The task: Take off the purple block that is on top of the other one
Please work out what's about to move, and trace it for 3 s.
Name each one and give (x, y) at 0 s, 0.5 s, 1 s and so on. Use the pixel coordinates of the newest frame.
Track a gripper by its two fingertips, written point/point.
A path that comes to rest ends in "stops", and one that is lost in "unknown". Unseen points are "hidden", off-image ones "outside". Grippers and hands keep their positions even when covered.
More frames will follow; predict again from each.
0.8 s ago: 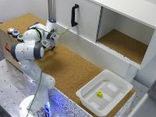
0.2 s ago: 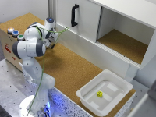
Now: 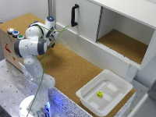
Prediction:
gripper: (52, 40)/(45, 36) (53, 37)/(46, 33) (51, 31)/(43, 29) (48, 23)/(39, 24) (44, 17)/(36, 20) (38, 16)/(33, 20) (36, 19)/(31, 22)

